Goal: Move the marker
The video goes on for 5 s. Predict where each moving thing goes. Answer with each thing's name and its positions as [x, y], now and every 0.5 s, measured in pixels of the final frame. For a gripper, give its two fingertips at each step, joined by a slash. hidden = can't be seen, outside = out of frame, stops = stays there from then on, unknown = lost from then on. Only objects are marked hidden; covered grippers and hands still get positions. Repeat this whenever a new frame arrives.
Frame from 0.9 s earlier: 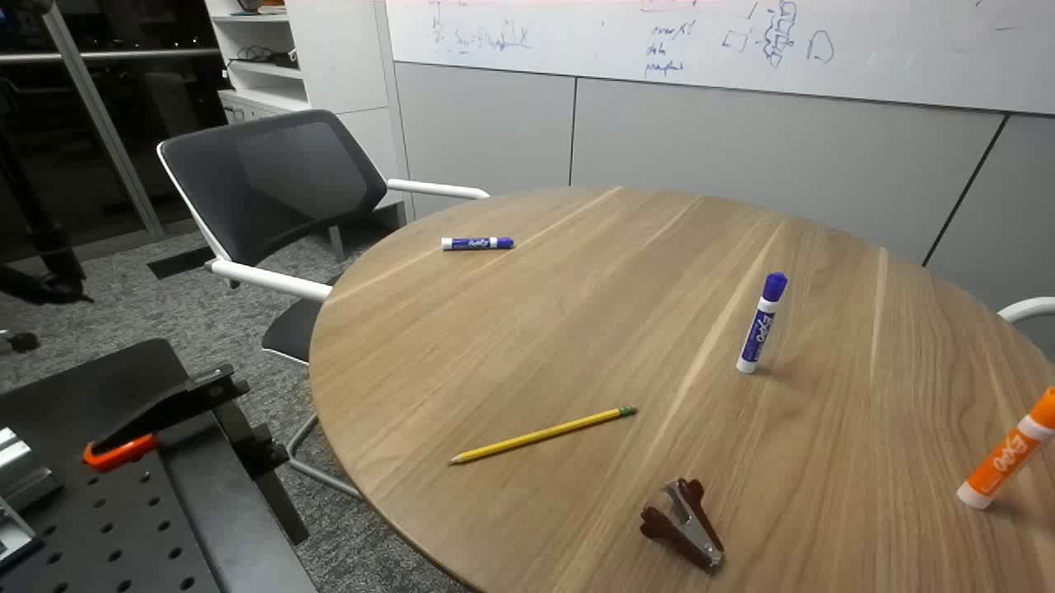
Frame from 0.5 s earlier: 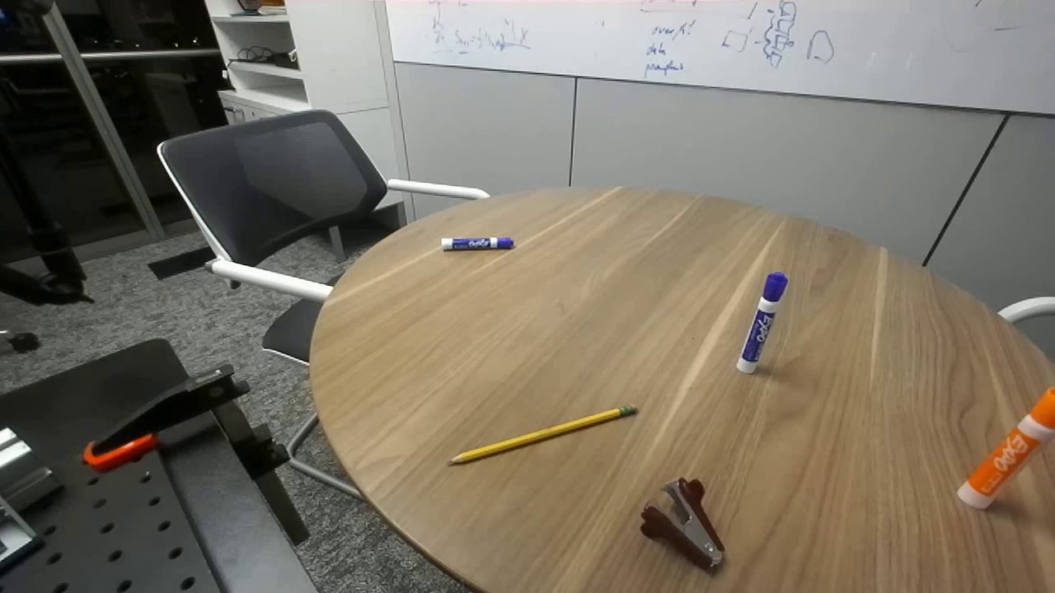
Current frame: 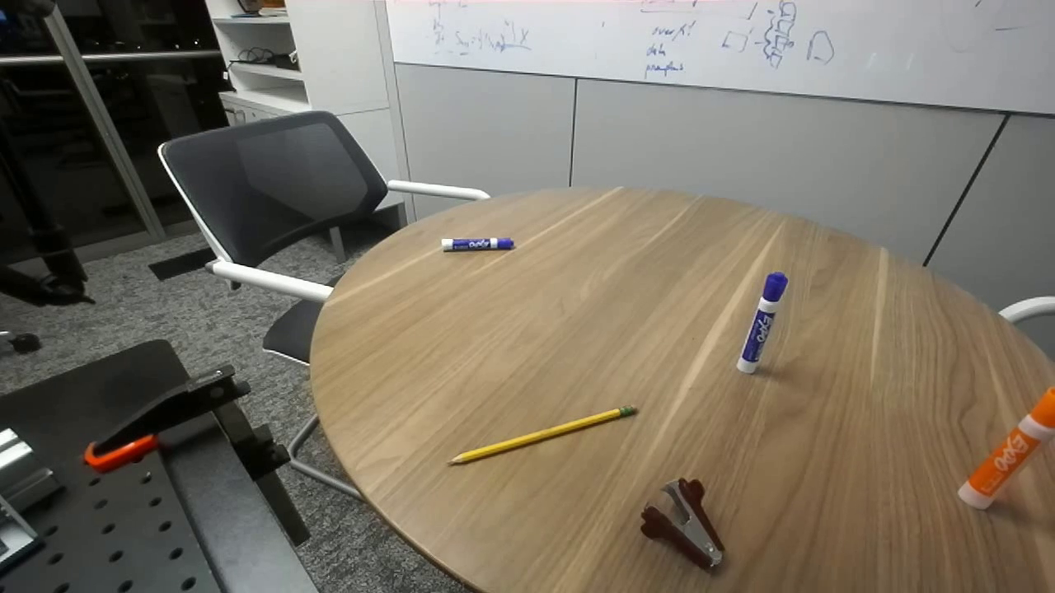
purple Expo marker: [762, 323] [762, 323] [762, 323] [762, 323] [762, 323] [747, 299] [732, 275] [707, 256] [641, 262] [576, 268] [515, 279]
gripper: outside [778, 140]/[681, 118] [843, 266]/[754, 226] [845, 303]/[760, 260] [818, 315]/[740, 274] [777, 325]/[730, 297] [766, 306]/[750, 298] [711, 237]/[696, 230] [614, 255]/[602, 249] [569, 258]/[558, 252] [518, 275]/[507, 269]

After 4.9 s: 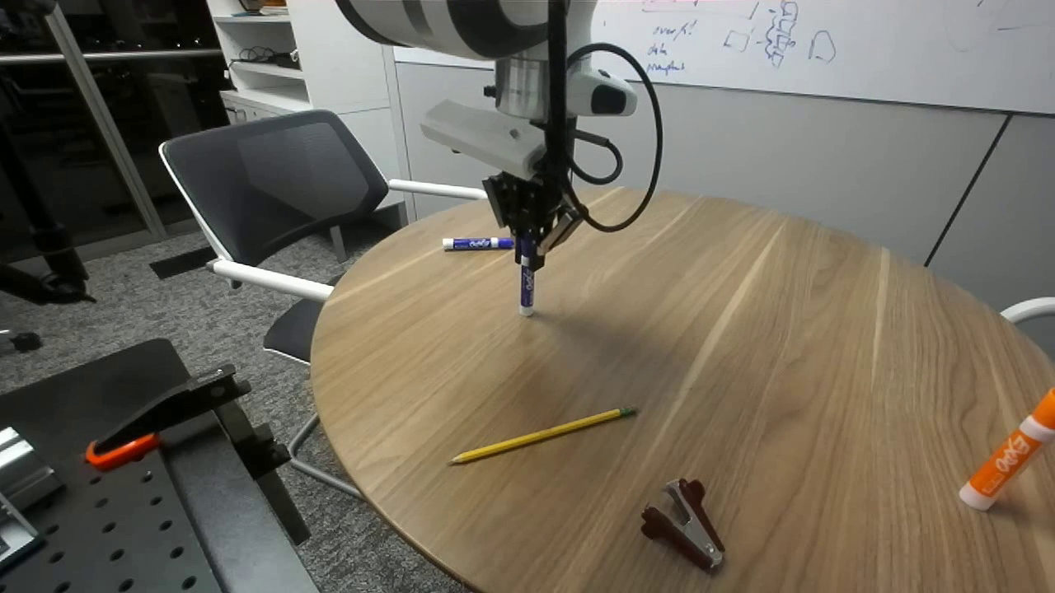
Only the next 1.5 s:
purple Expo marker: [527, 272] [481, 298] [447, 318] [447, 318]
gripper: [534, 269]/[523, 263] [470, 297]/[458, 290] [459, 317]/[440, 305] [459, 336]/[409, 306]

